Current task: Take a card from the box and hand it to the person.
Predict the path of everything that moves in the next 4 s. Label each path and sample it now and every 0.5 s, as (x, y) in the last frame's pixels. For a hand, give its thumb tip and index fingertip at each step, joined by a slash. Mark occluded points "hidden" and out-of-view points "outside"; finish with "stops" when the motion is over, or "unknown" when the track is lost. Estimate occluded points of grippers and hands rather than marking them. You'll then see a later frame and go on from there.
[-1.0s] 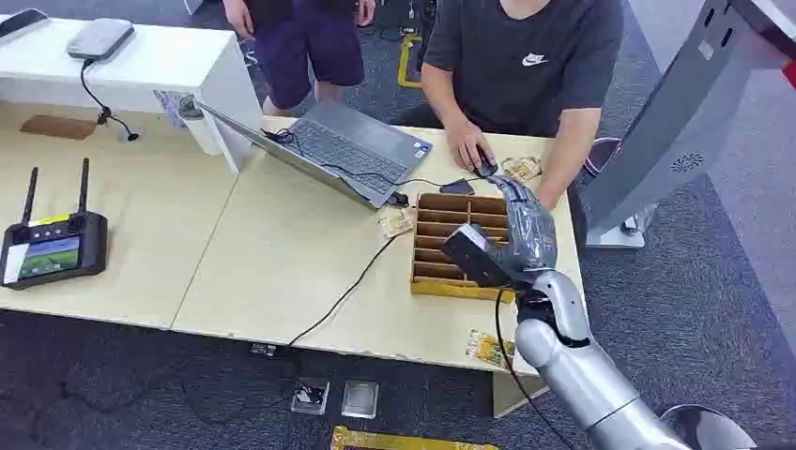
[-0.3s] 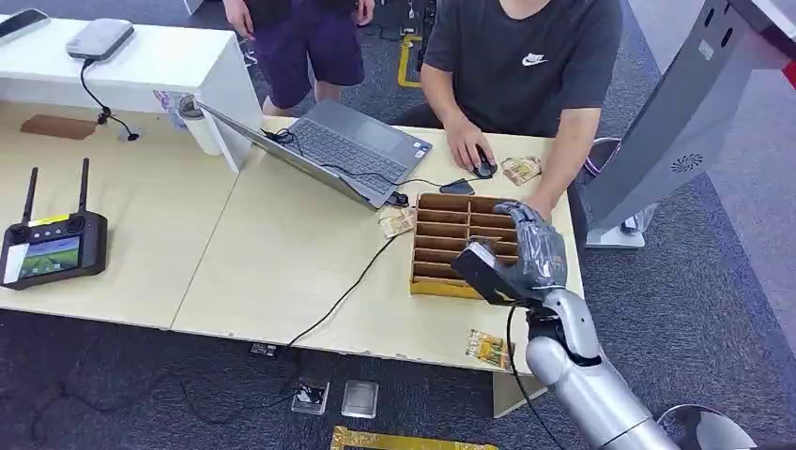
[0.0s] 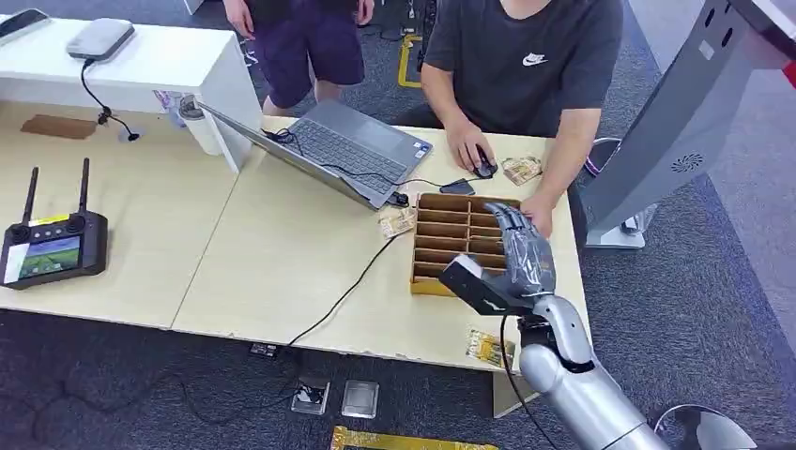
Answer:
yellow printed card: (489, 242) (489, 242) (489, 242) (489, 242) (489, 242) (489, 243) (485, 231) (480, 210) (474, 189)
five-fingered robot hand: (474, 259)/(484, 205) (464, 249)/(476, 194) (466, 247)/(477, 196) (475, 249)/(484, 205) (480, 252)/(488, 216) (488, 250)/(490, 231) (490, 239)/(487, 227) (487, 224)/(483, 211) (484, 210)/(479, 194)
seated person's right hand (as seen in image): (521, 211)/(535, 236) (521, 211)/(536, 238) (521, 211)/(536, 238) (521, 211)/(536, 238) (521, 211)/(536, 237) (522, 212)/(536, 237) (513, 194)/(527, 222) (498, 164)/(512, 196) (483, 133)/(497, 170)
standing person's right hand (as seen in image): (358, 19)/(362, 25) (356, 17)/(360, 23) (355, 16)/(359, 22) (355, 16)/(358, 22) (353, 15)/(357, 22) (344, 13)/(348, 20) (316, 18)/(319, 25) (280, 26)/(281, 35) (244, 35)/(243, 45)

